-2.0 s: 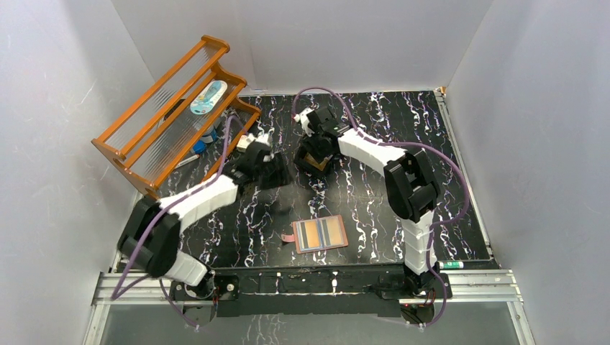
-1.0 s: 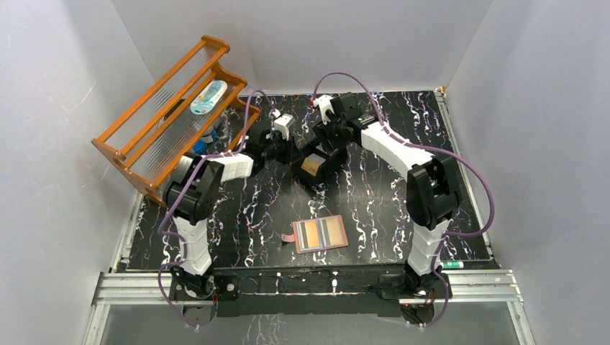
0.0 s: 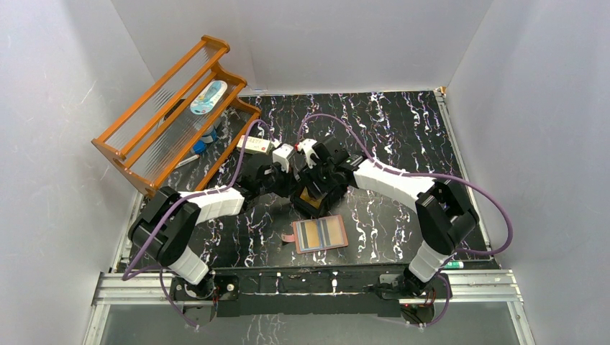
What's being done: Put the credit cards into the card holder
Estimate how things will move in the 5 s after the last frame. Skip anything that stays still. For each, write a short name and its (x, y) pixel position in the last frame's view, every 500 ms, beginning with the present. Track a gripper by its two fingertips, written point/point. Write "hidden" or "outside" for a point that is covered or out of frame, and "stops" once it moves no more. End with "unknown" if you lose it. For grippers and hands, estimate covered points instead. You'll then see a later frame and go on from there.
robot's left gripper: (299, 184)/(300, 185) (298, 184)/(300, 185) (296, 184)/(298, 185) (294, 181)/(298, 184) (285, 178)/(293, 178) (280, 193)/(287, 191) (286, 196)/(291, 195) (286, 196)/(291, 195) (285, 197)/(291, 195) (282, 192)/(290, 189) (281, 193)/(290, 190)
robot's right gripper: (310, 194)/(322, 183) (307, 194)/(316, 185) (316, 185)/(317, 184) (313, 188)/(318, 184) (317, 175)/(328, 166) (316, 180)/(328, 169) (317, 179)/(327, 168) (324, 172)/(326, 170) stops

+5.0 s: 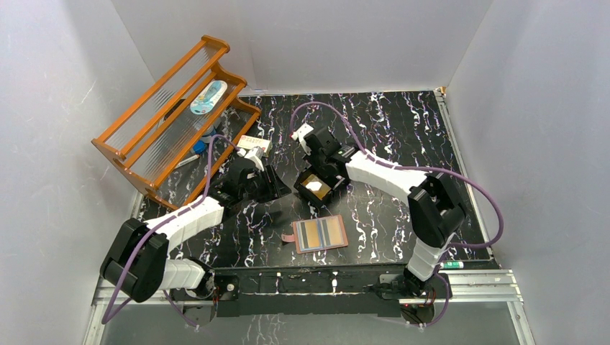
black card box: (322, 182) (322, 182) (322, 182) (322, 183) (323, 180) (326, 178) (331, 175) (332, 174) (332, 174) stops
black credit card: hidden hidden hidden hidden hidden hidden hidden (310, 179) (302, 179) (305, 195) (310, 216)
robot's left gripper: (281, 193)/(290, 190) (281, 193)/(291, 190) (282, 193)/(292, 190) (282, 193)/(292, 191) (282, 194)/(292, 191) (283, 194)/(293, 191) (288, 183)/(298, 180) (293, 178)/(300, 175) (294, 180)/(297, 178) (295, 189)/(295, 188) (305, 218)/(306, 217)
robot's right gripper: (325, 166)/(325, 166) (325, 168)/(325, 168) (327, 166)/(327, 166) (322, 174)/(332, 161) (329, 167)/(332, 164) (330, 163)/(330, 163) (324, 157)/(324, 157) (313, 172)/(313, 172) (305, 172)/(305, 172) (317, 184)/(326, 183) (337, 216)/(349, 216)

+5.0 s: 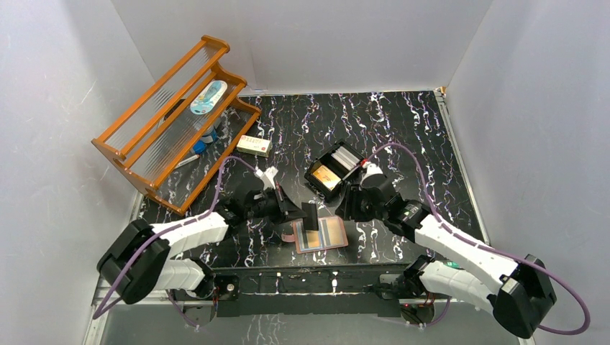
black credit card: (310, 216) (311, 225) (314, 227) (315, 231) (312, 232) (314, 233) (318, 234) (322, 234) (322, 230) stops
robot's left gripper: (305, 214)/(306, 213) (307, 224)/(308, 224) (310, 226)/(311, 226) (309, 230)/(309, 230) (307, 230)/(307, 230) (311, 231)/(312, 230) (314, 232)/(315, 231) (318, 231)/(319, 231) (316, 225)/(317, 224) (317, 226)/(322, 224) (314, 220)/(322, 217)
robot's right gripper: (336, 211)/(347, 211) (338, 227)/(348, 227) (336, 229)/(342, 229) (335, 229)/(342, 229) (334, 229)/(341, 229) (339, 228)/(343, 229) (339, 229)/(342, 229) (339, 230)/(341, 230) (338, 230)/(340, 230) (338, 231)/(342, 233) (341, 232)/(345, 233)

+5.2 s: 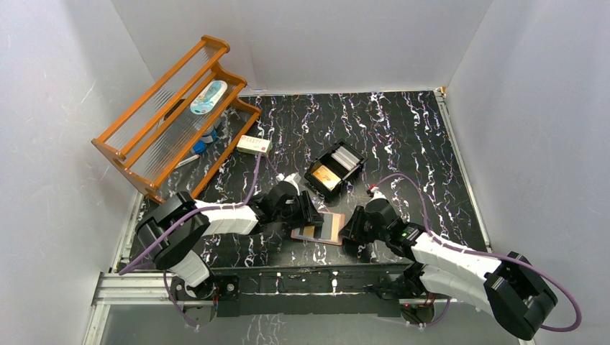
robot's left gripper: (314, 222)/(323, 219) (324, 224)/(333, 222) (321, 225)/(332, 224) (300, 223)/(316, 221) stops

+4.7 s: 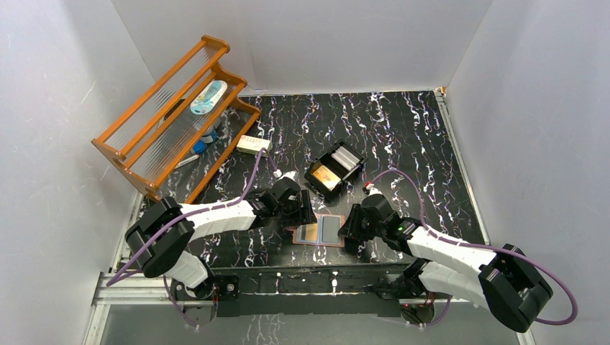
robot's left gripper: (300, 222)/(315, 220) (299, 222)/(315, 220) (298, 222)/(314, 220) (298, 222)/(314, 220) (297, 222)/(313, 220) (296, 222)/(312, 220) (296, 221)/(312, 220) (294, 222)/(311, 220) (296, 222)/(312, 221) (305, 222)/(321, 220) (326, 219)/(339, 217)

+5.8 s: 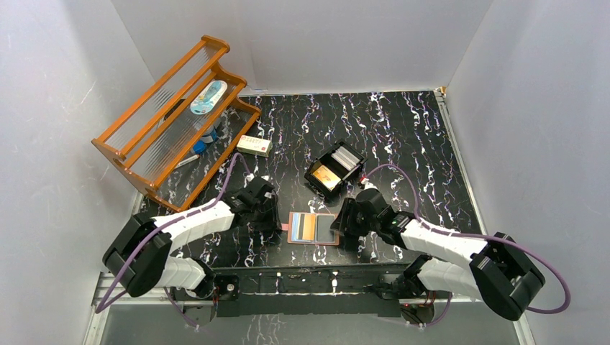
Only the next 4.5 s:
robot's left gripper: (273, 227)/(280, 226) (283, 228)/(285, 227) (294, 231)/(295, 230) (299, 225)/(301, 224) (305, 224)/(307, 223) (288, 209)/(297, 207) (277, 218)/(286, 214) (278, 216)/(286, 212) (281, 217)/(289, 214) (298, 211)/(303, 210)
robot's right gripper: (332, 225)/(343, 228) (322, 220)/(331, 224) (310, 219)/(317, 223) (318, 224)/(320, 225) (313, 225)/(316, 225) (308, 223)/(314, 223) (291, 224)/(298, 222) (295, 224)/(295, 224) (298, 222)/(298, 222) (303, 225)/(303, 225)

